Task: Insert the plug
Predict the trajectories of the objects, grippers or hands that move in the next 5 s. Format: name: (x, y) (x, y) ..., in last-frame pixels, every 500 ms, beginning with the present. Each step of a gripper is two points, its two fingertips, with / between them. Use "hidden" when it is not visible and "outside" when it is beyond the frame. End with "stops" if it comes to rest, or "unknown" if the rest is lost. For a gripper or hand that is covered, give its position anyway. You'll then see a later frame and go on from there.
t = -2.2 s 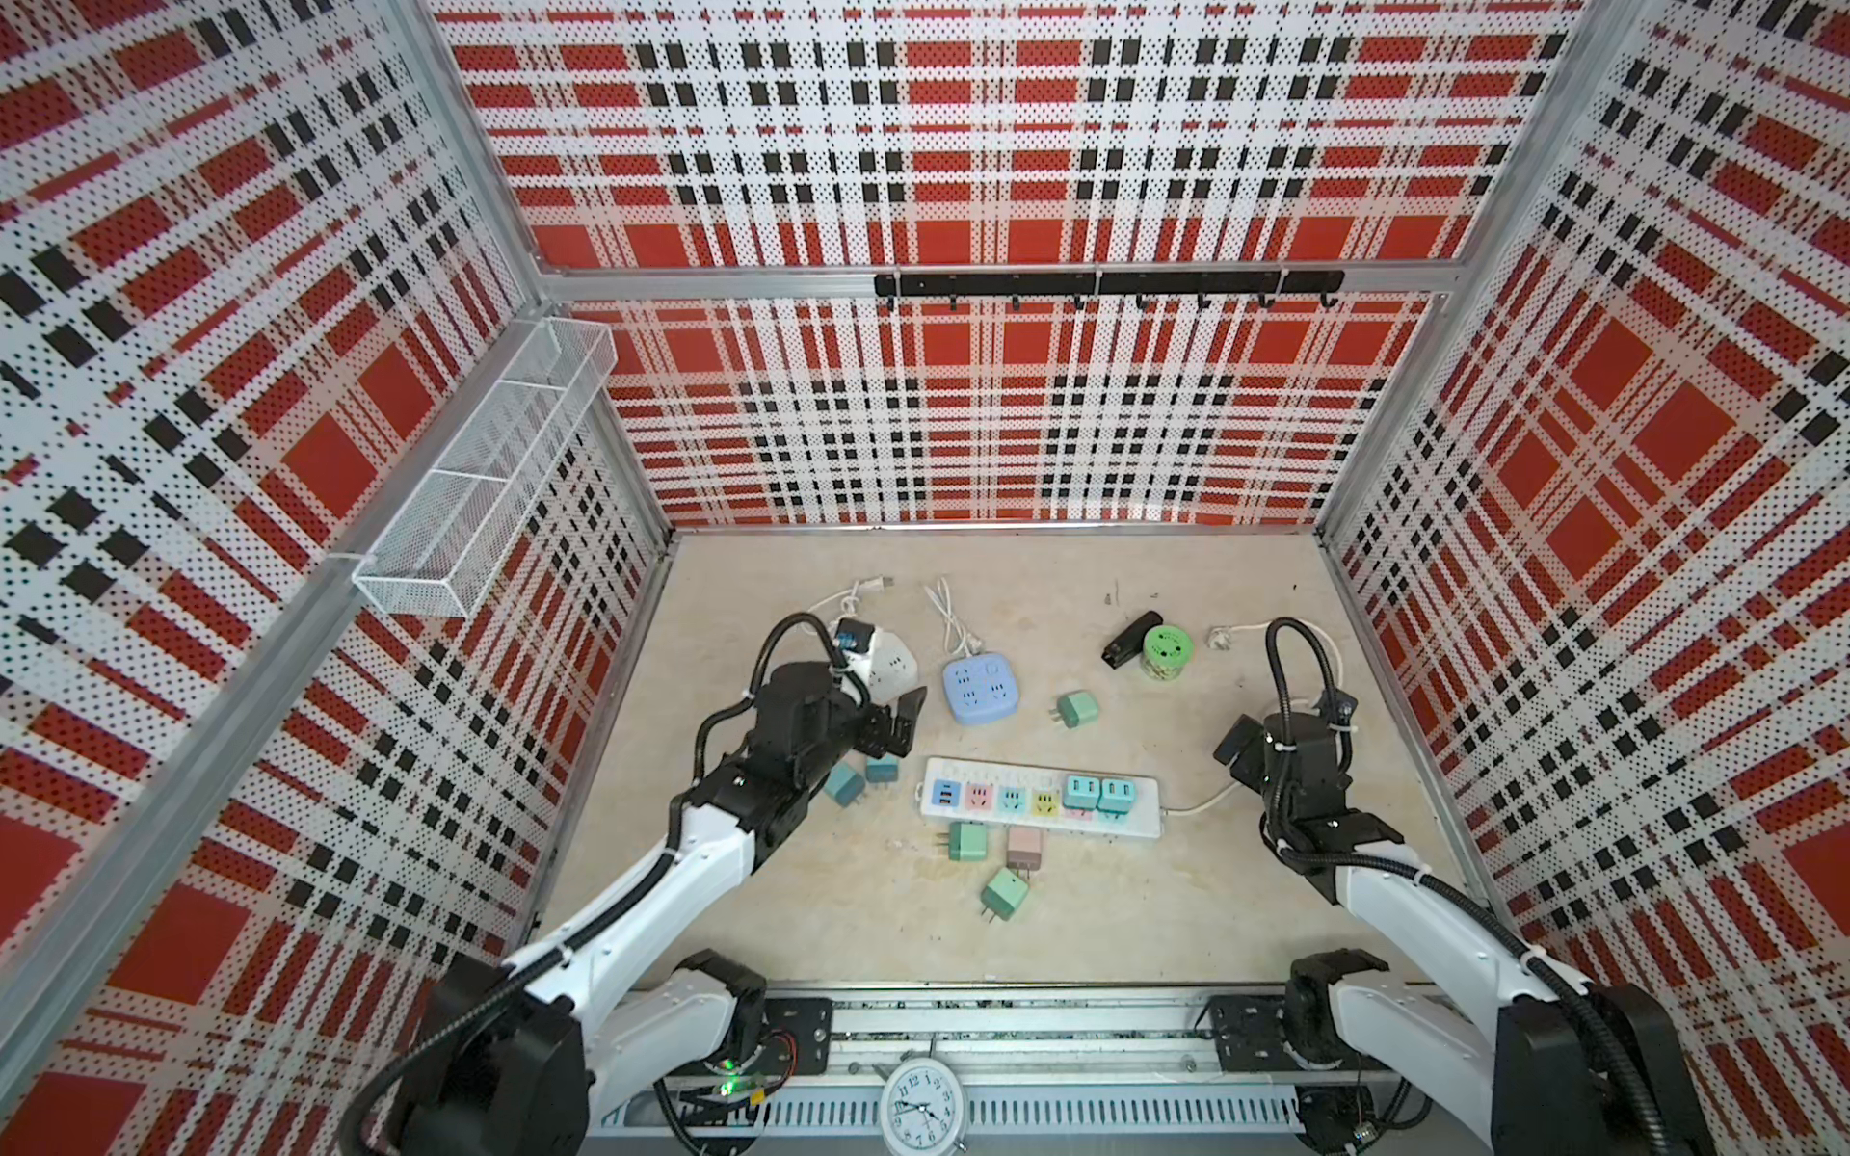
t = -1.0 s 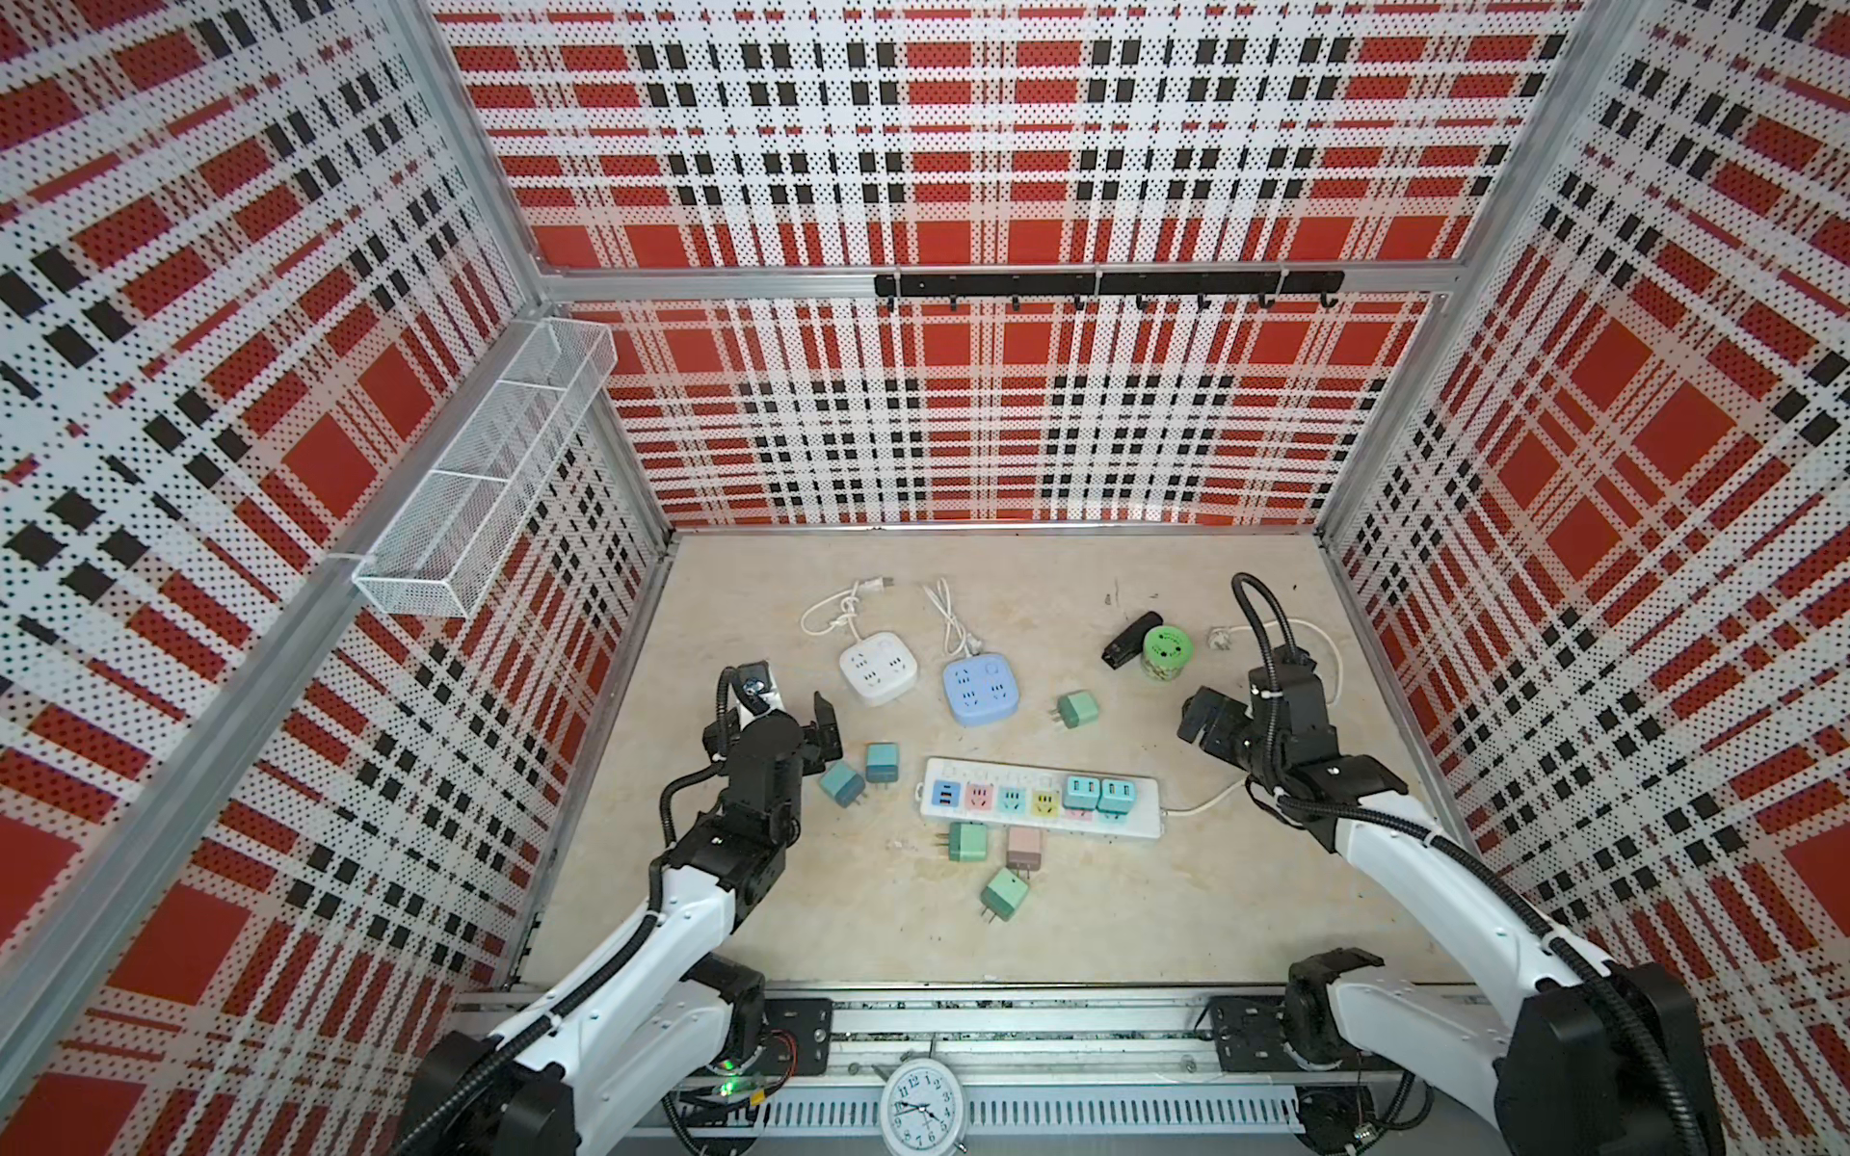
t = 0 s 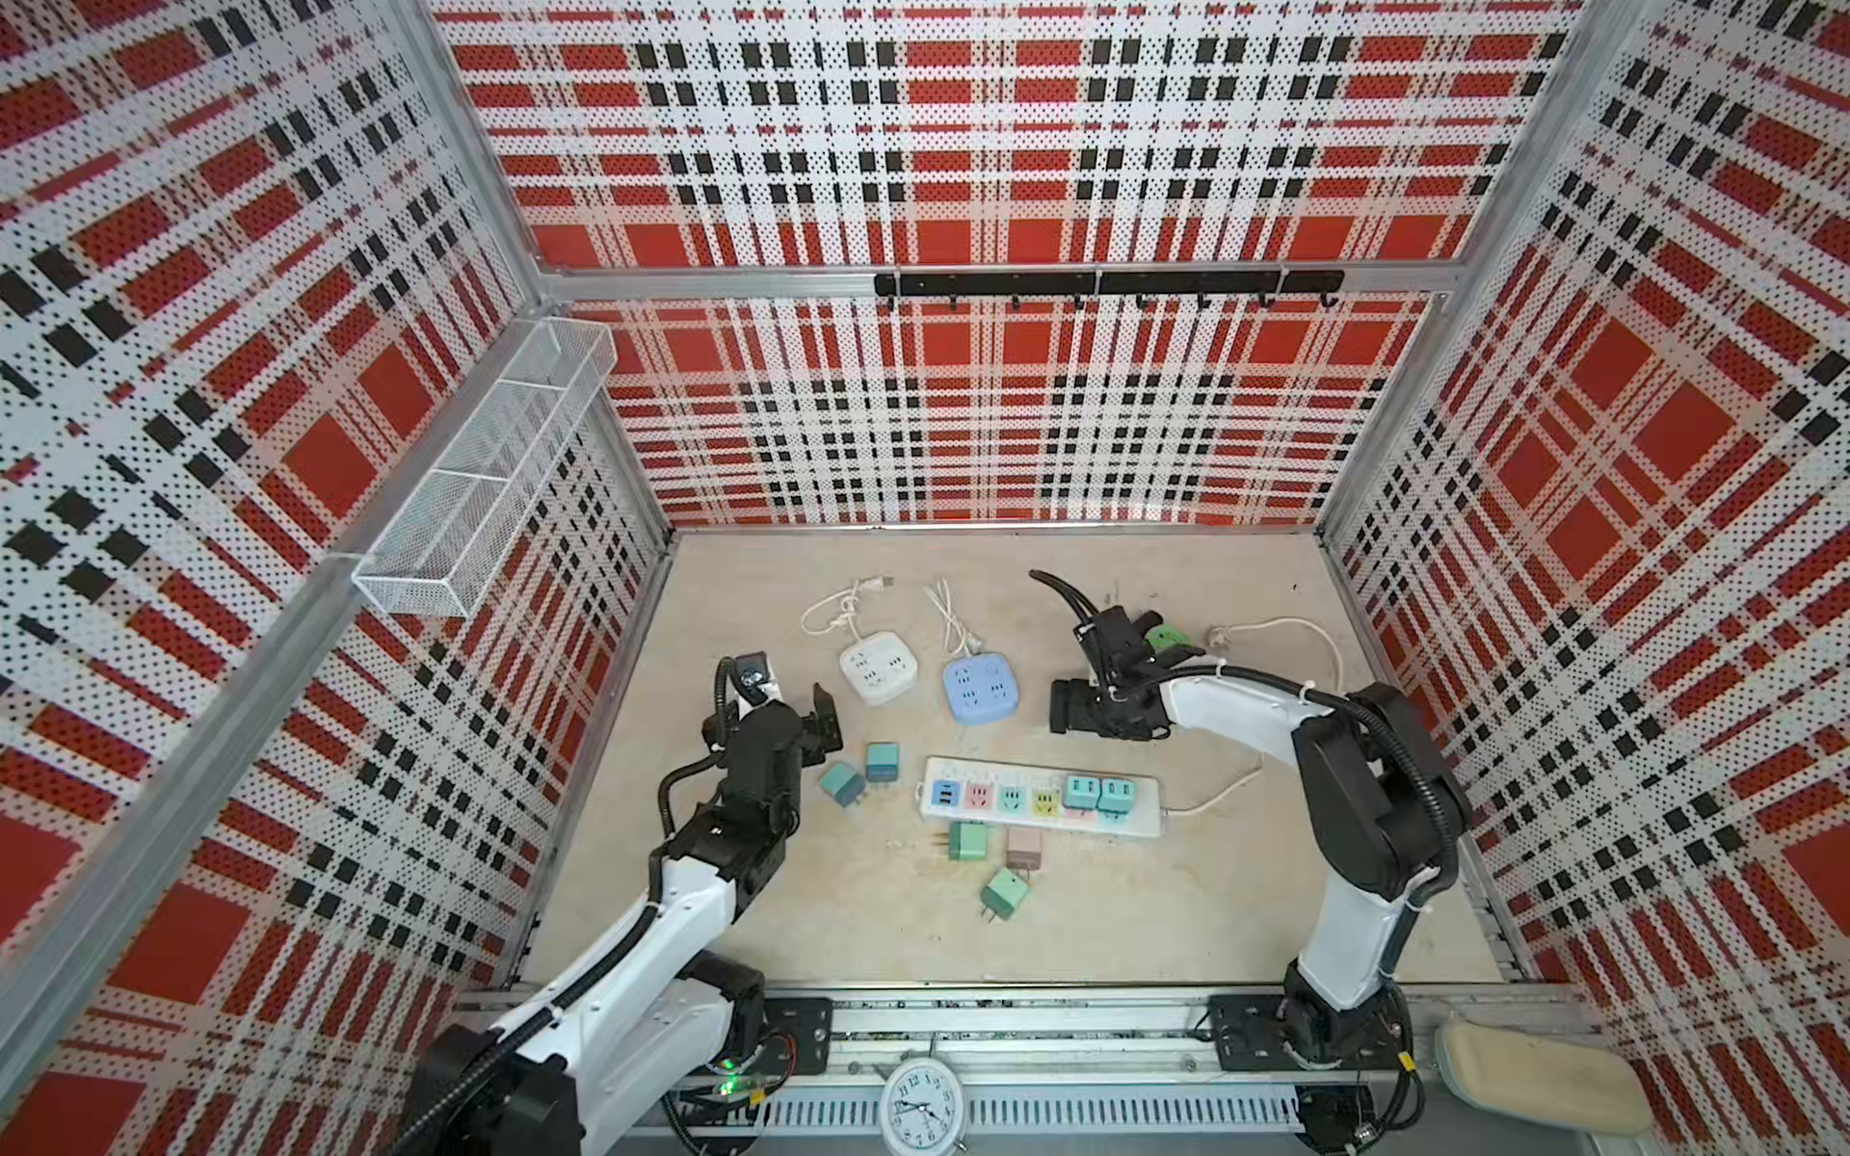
light green plug: hidden hidden (1058, 714) (1060, 714) hidden hidden (1110, 665) (1113, 676) (1105, 700) (1088, 725) (1078, 740)
left gripper: (749, 685)/(818, 682) (747, 685)/(817, 682) (746, 685)/(816, 682) (746, 685)/(814, 682) (741, 688)/(809, 684) (731, 697)/(802, 691) (727, 702)/(799, 696) (748, 696)/(819, 695) (833, 695)/(894, 704) (950, 701)/(997, 721) (1030, 708)/(1065, 735)
right gripper: (1052, 731)/(1055, 682) (1043, 726)/(1064, 696) (1033, 722)/(1072, 711) (1036, 720)/(1075, 717) (1041, 720)/(1075, 717) (1050, 701)/(1083, 697) (1075, 676)/(1110, 673) (1095, 681)/(1129, 673) (1088, 708)/(1118, 688) (1071, 737)/(1099, 708) (1062, 754)/(1086, 720)

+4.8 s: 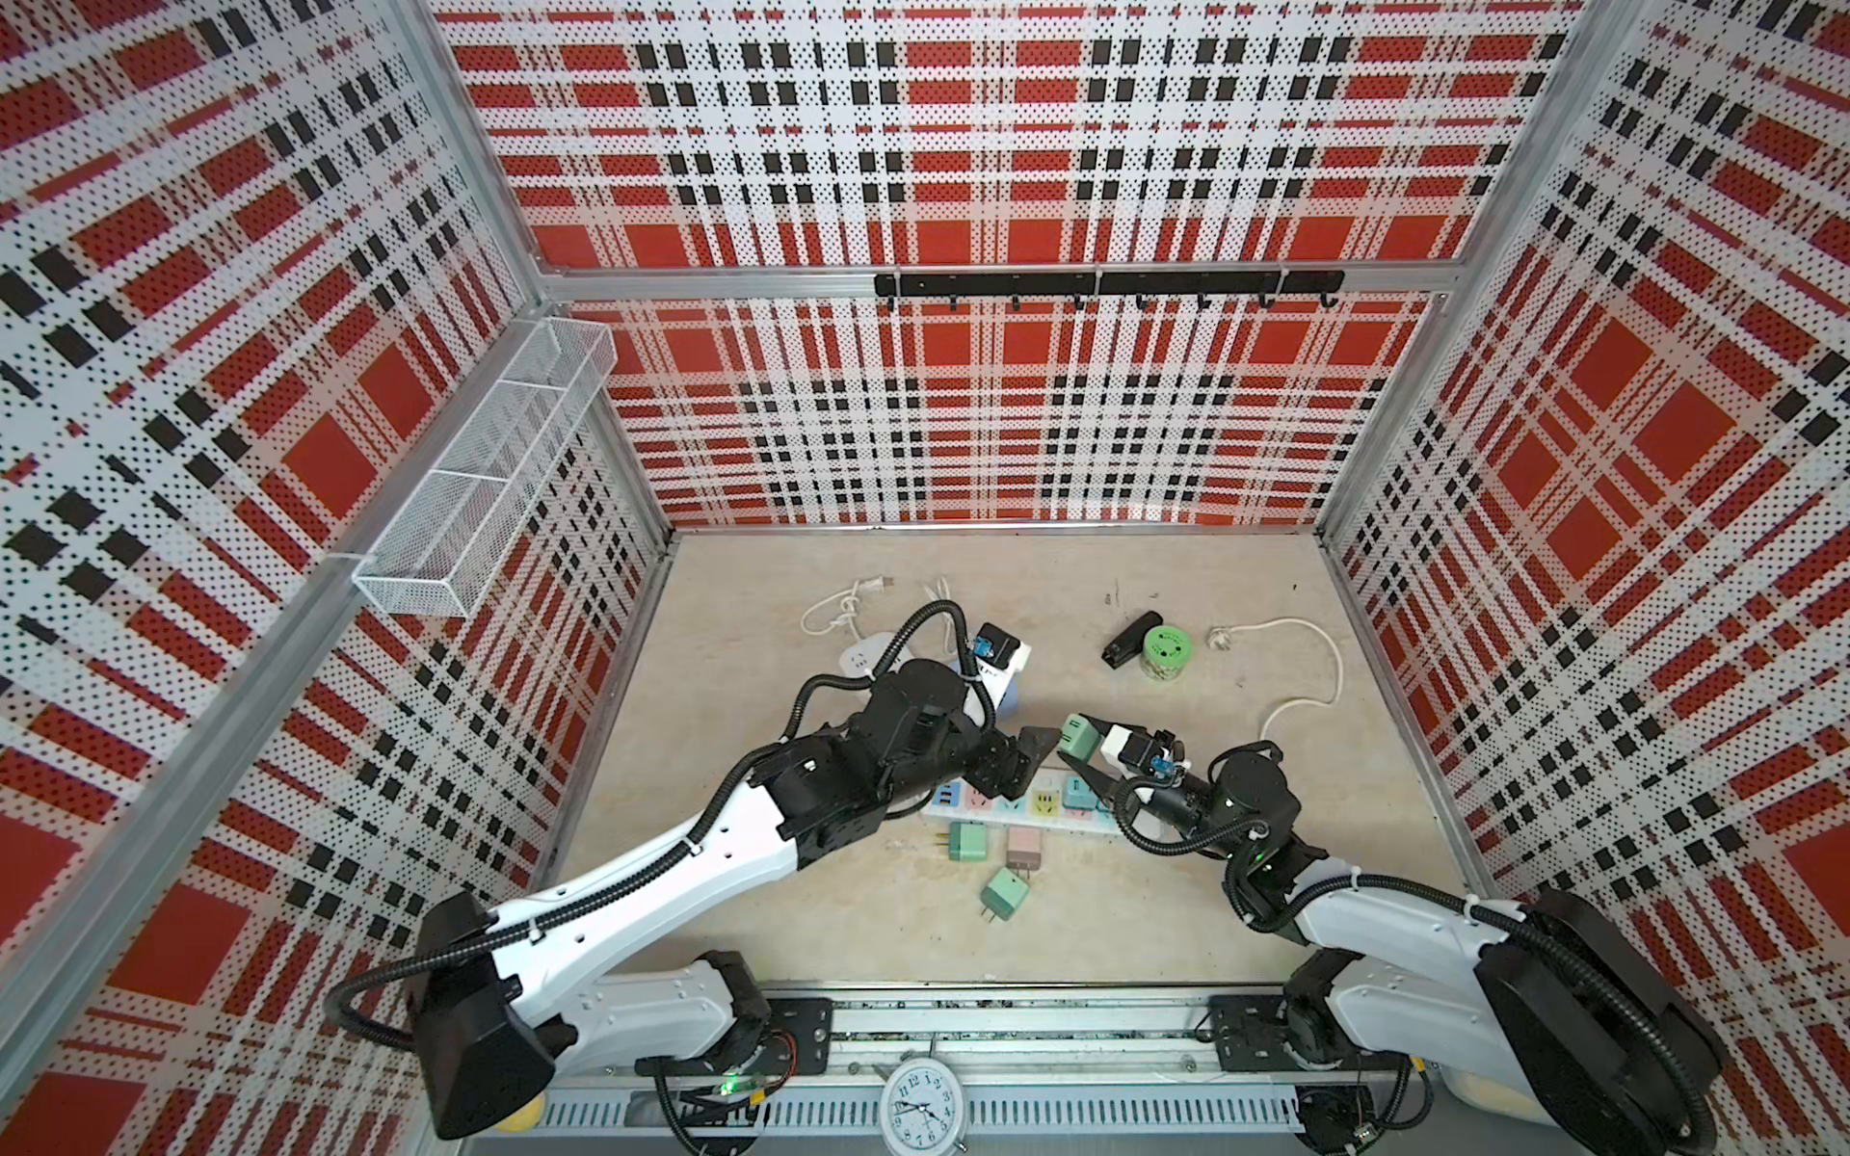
left gripper: (1020, 705)/(1058, 731) (1045, 712)/(1075, 741) (1069, 720)/(1093, 751) (1081, 722)/(1104, 751) (1093, 731)/(1107, 746) (1009, 688)/(1032, 696) (948, 672)/(973, 679) (966, 761)/(985, 783) (973, 806)/(984, 834) (984, 802)/(991, 829) (999, 801)/(1003, 825)
right gripper: (1061, 754)/(1087, 720) (1064, 754)/(1085, 721) (1067, 754)/(1084, 722) (1075, 763)/(1090, 725) (1075, 763)/(1093, 722) (1096, 728)/(1145, 670) (1170, 694)/(1211, 667) (1185, 693)/(1228, 677) (1184, 673)/(1244, 664) (1172, 673)/(1233, 663) (1167, 675)/(1229, 663)

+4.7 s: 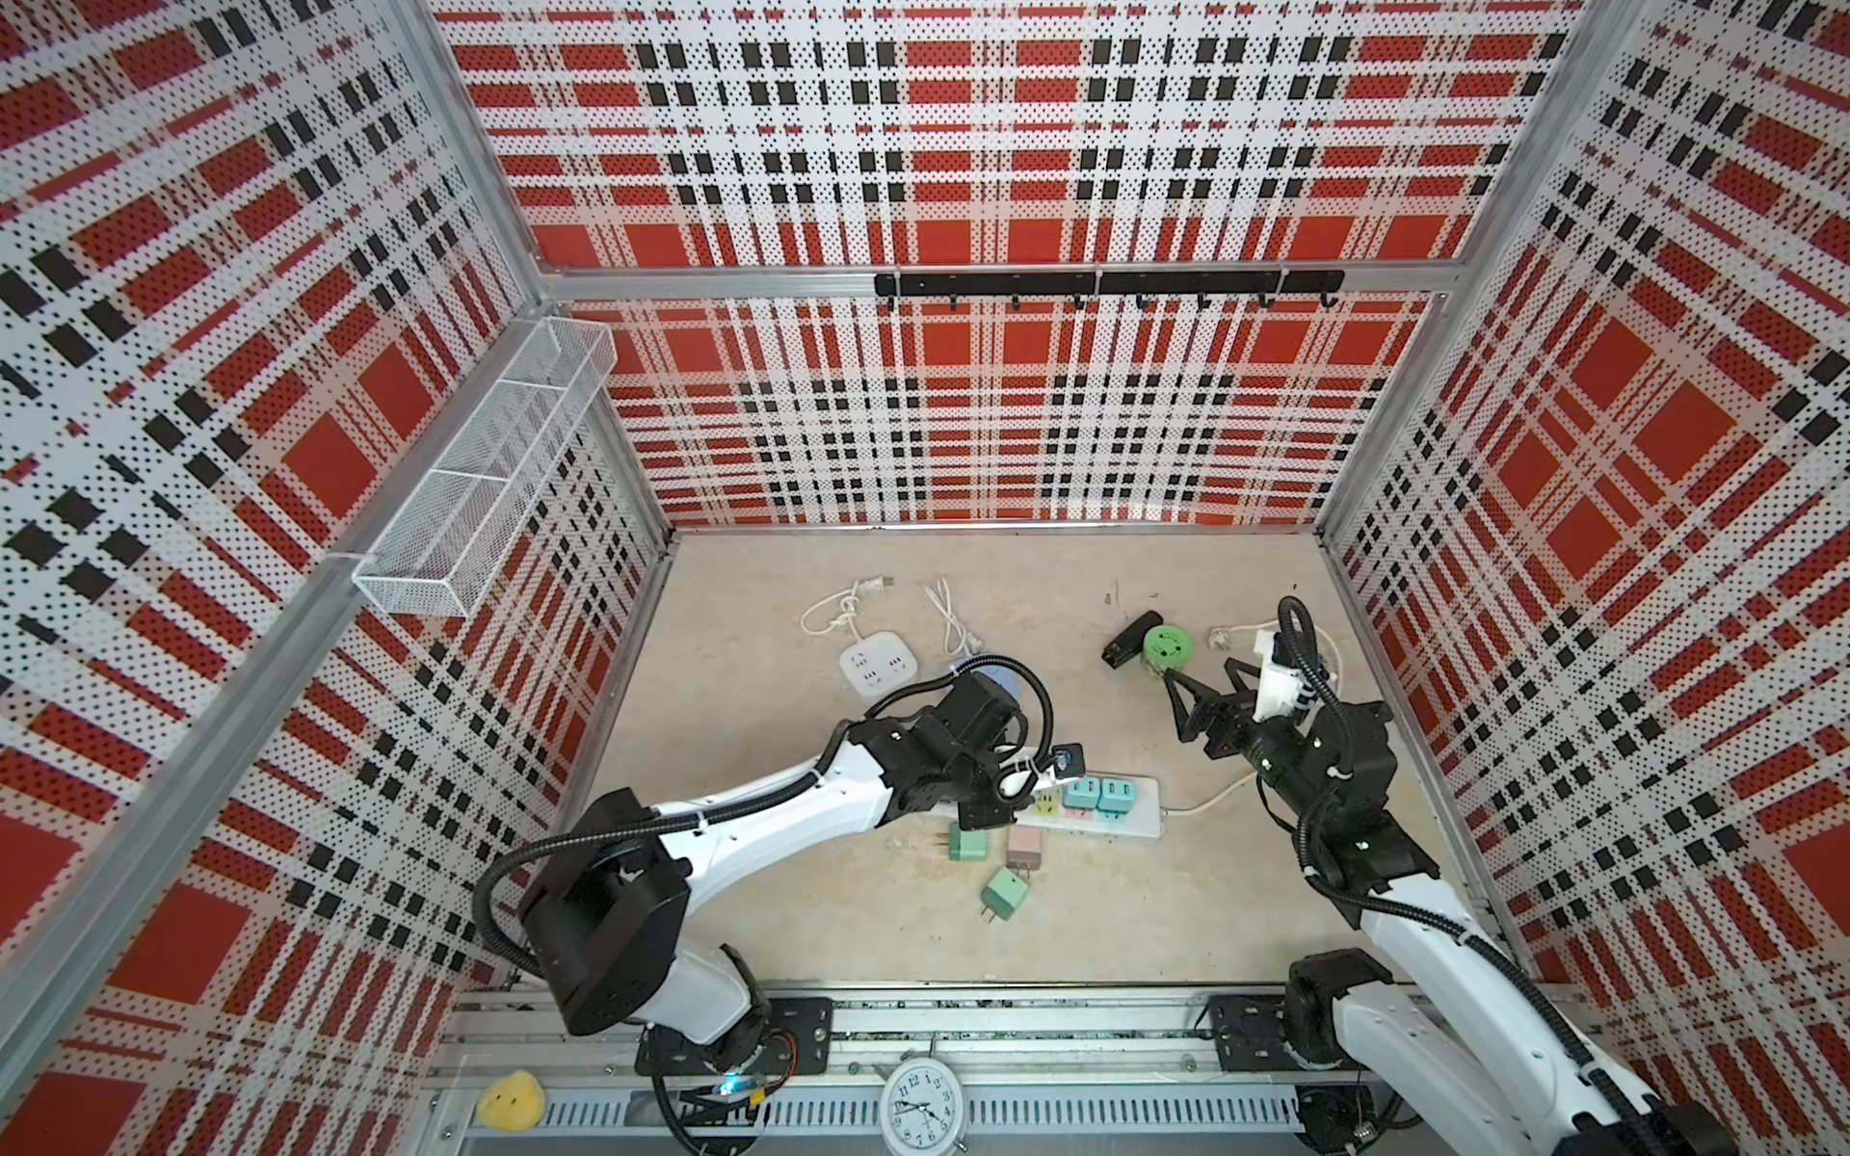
left gripper: (989, 801)/(994, 827) (1005, 801)/(1009, 824) (1015, 797)/(1018, 820) (1019, 791)/(1022, 816) (1022, 786)/(1025, 811) (1023, 784)/(1026, 807) (1023, 787)/(1026, 813) (1022, 788)/(1025, 814) (1017, 778)/(1024, 804) (956, 750)/(983, 779) (895, 722)/(941, 753)
right gripper: (1168, 673)/(1229, 662) (1166, 675)/(1229, 664) (1165, 676)/(1229, 665) (1165, 676)/(1229, 665) (1165, 676)/(1229, 665) (1165, 676)/(1229, 665) (1165, 676)/(1229, 665) (1165, 676)/(1229, 665) (1172, 680)/(1231, 664) (1209, 699)/(1243, 659) (1246, 718)/(1256, 655)

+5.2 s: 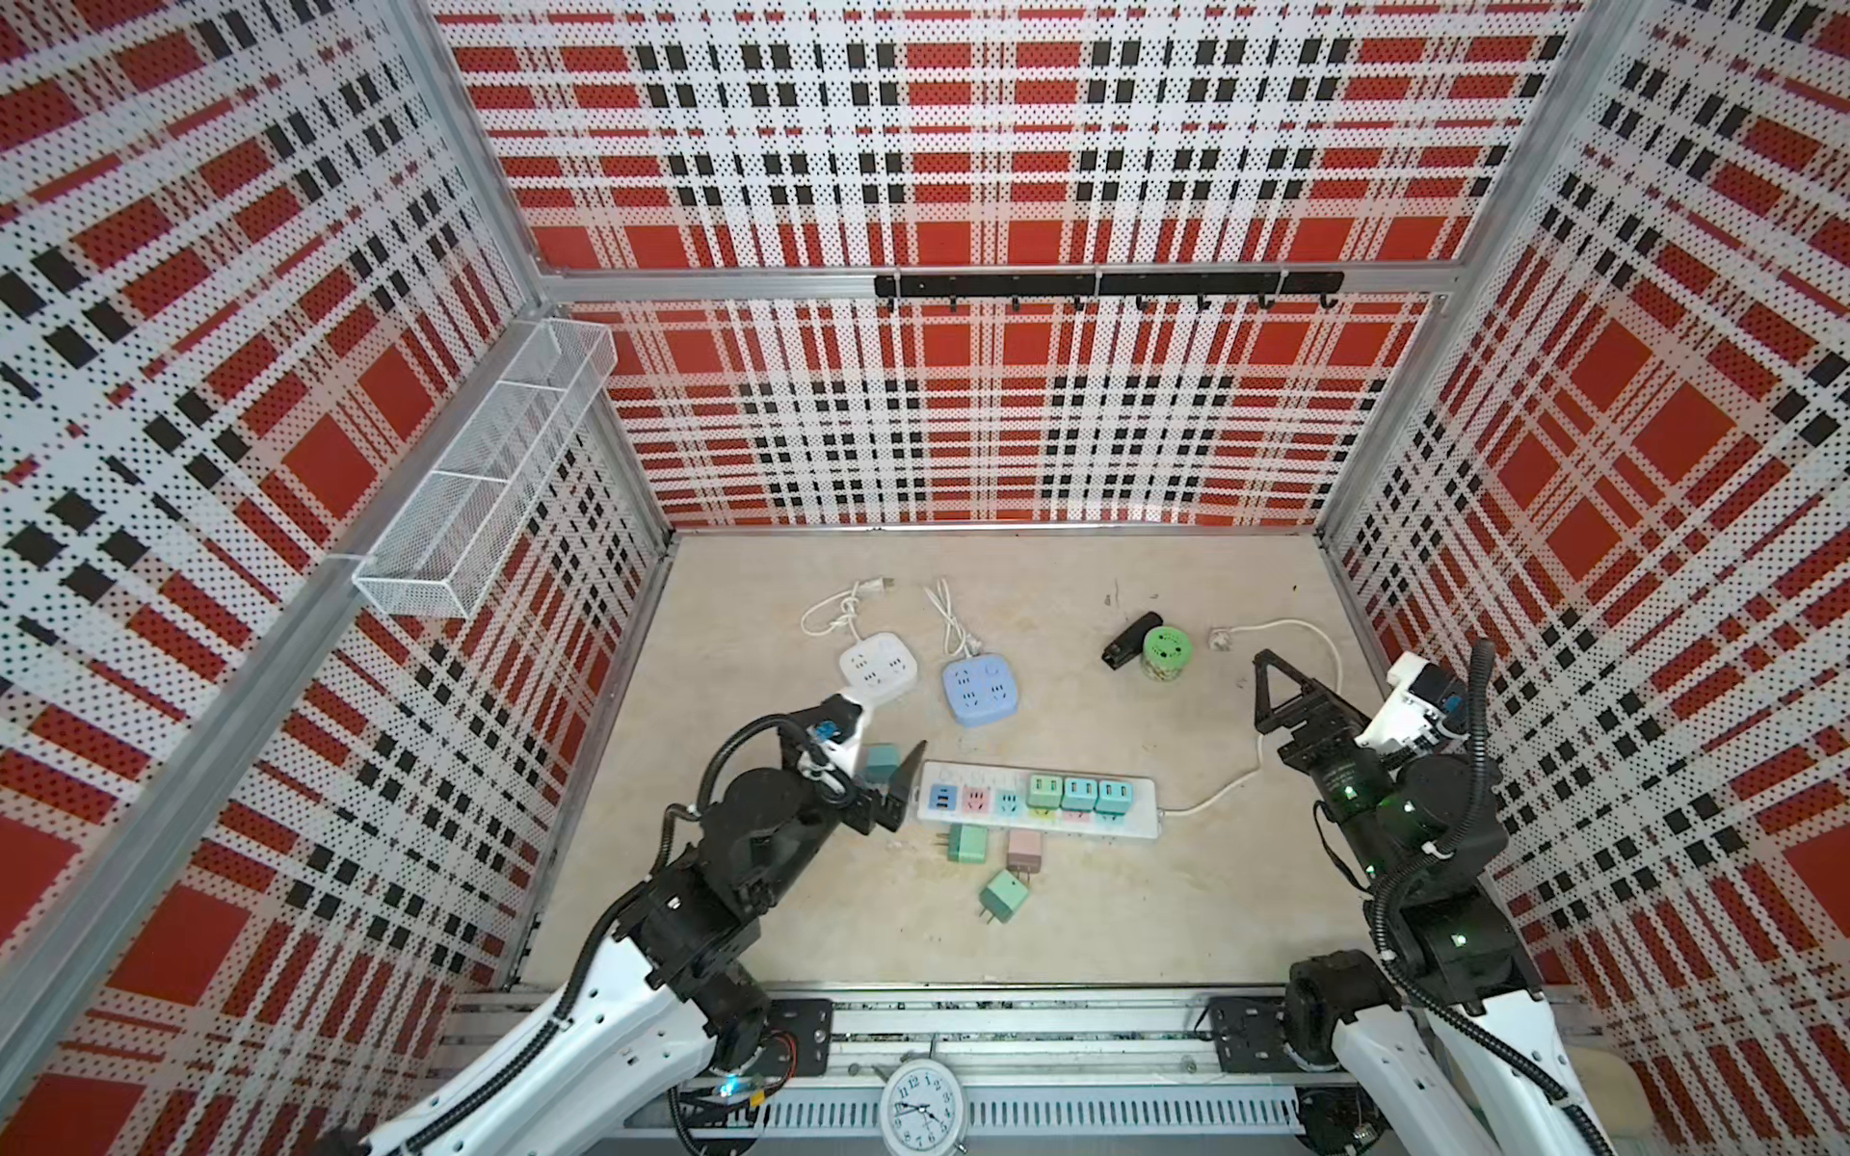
left gripper: (870, 711)/(925, 743) (765, 733)/(831, 734) (786, 728)/(853, 734) (798, 725)/(861, 731) stops
right gripper: (1260, 725)/(1260, 653) (1183, 781)/(1160, 725) (1099, 887)/(1075, 841) (1049, 899)/(1041, 844) (1015, 884)/(1006, 829) (1016, 880)/(999, 827) (1017, 876)/(992, 825) (1017, 873)/(986, 824) (1009, 870)/(980, 835) (1009, 870)/(980, 835) (1033, 875)/(1016, 835)

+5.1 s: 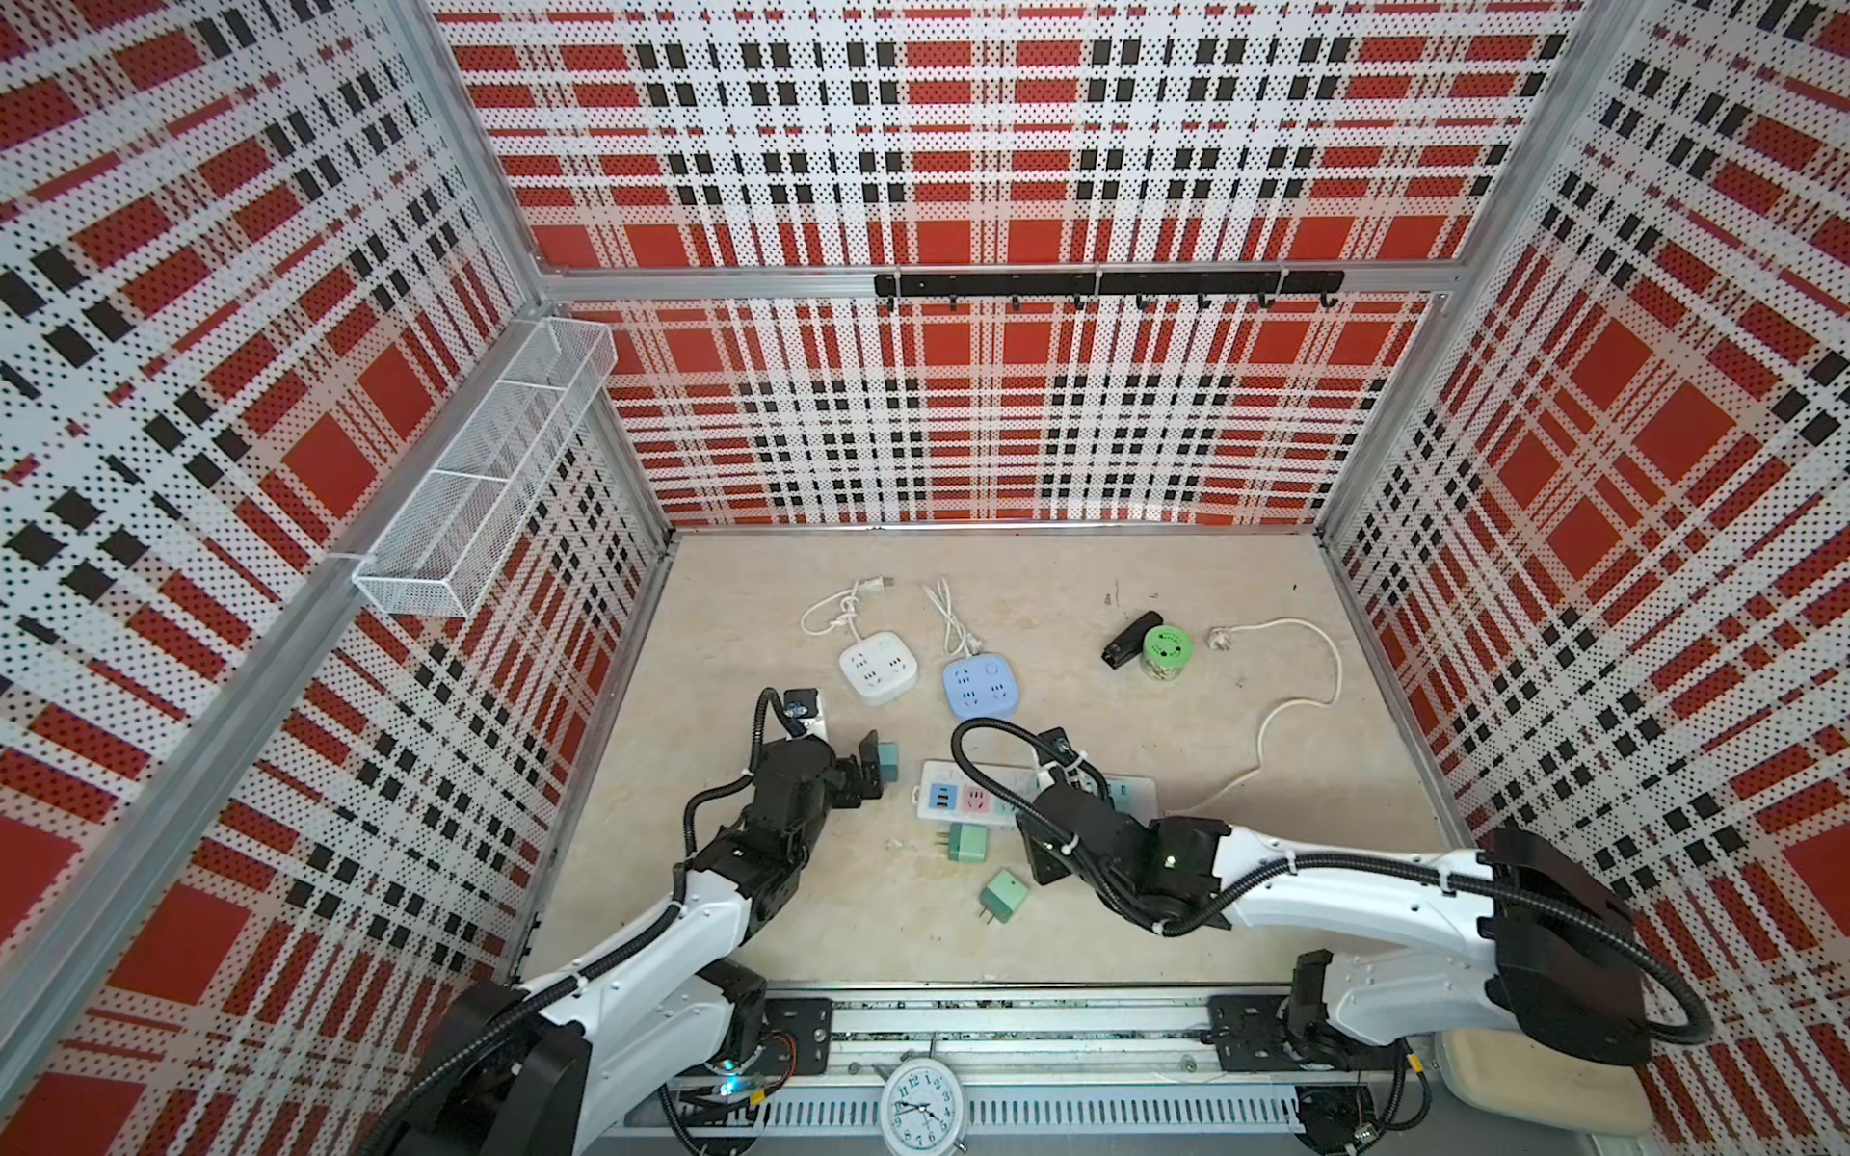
pink plug: hidden hidden (1017, 794) (1009, 765) (989, 763) (991, 775) (993, 787) (1001, 787) (1004, 778) (1003, 765) (996, 752)
left gripper: (812, 722)/(876, 728) (817, 720)/(881, 726) (829, 703)/(895, 713) (859, 677)/(922, 703) (903, 698)/(960, 734) (942, 718)/(990, 759) (974, 734)/(1017, 779) (974, 737)/(1019, 776) (989, 751)/(1024, 783) (993, 750)/(1024, 776) (986, 741)/(1013, 764)
right gripper: (1038, 876)/(1023, 835) (1017, 808)/(1049, 799) (1003, 800)/(1035, 785) (996, 785)/(1028, 754) (976, 783)/(1002, 744) (980, 792)/(999, 749) (984, 805)/(997, 761) (990, 808)/(1007, 762) (997, 801)/(1012, 756) (996, 801)/(1029, 741) (1020, 779)/(1081, 708)

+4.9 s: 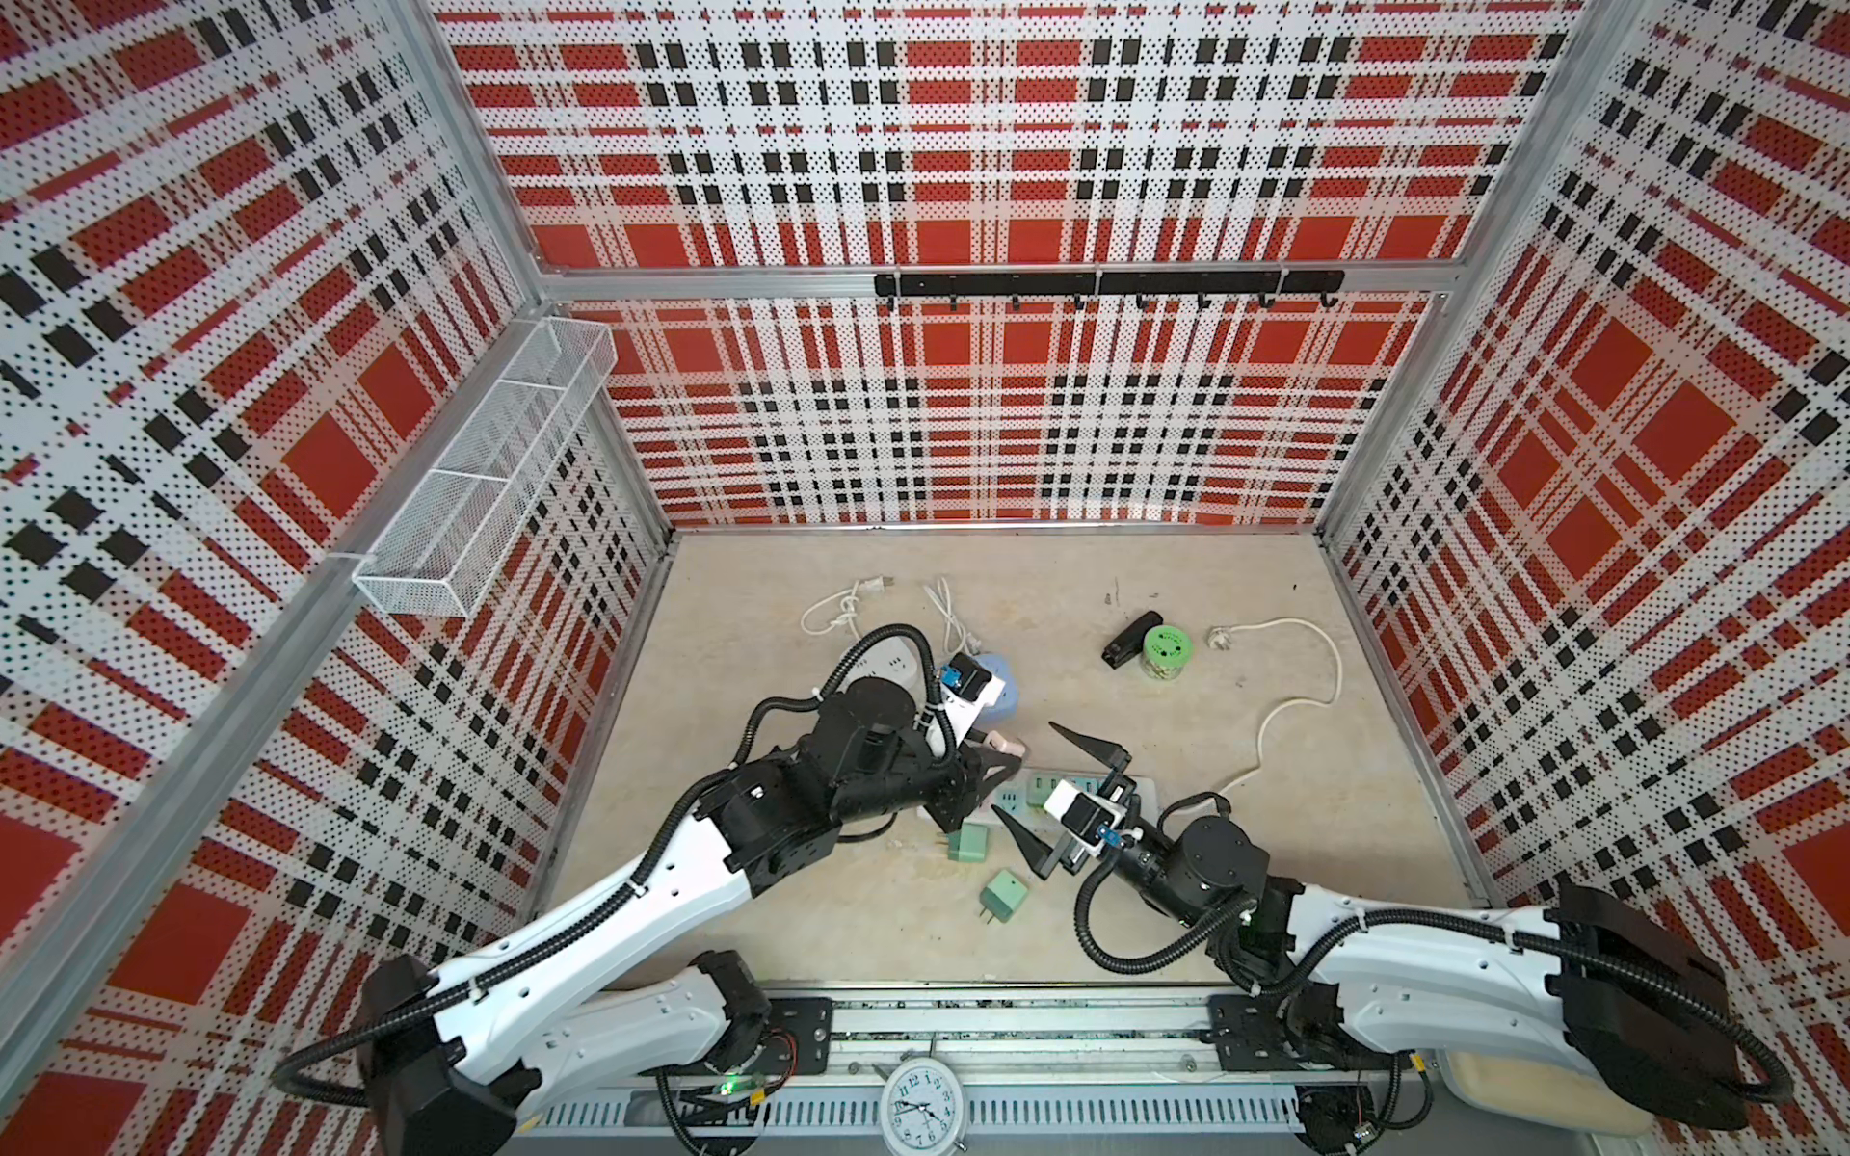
left gripper: (991, 740)/(1020, 763) (964, 748)/(985, 768) (948, 779)/(961, 807) (954, 786)/(961, 810) (964, 784)/(967, 807) (970, 783)/(973, 806) stops
right gripper: (991, 806)/(1049, 722) (1133, 668)/(1209, 649) (1175, 678)/(1239, 671) (1196, 687)/(1257, 686) stops

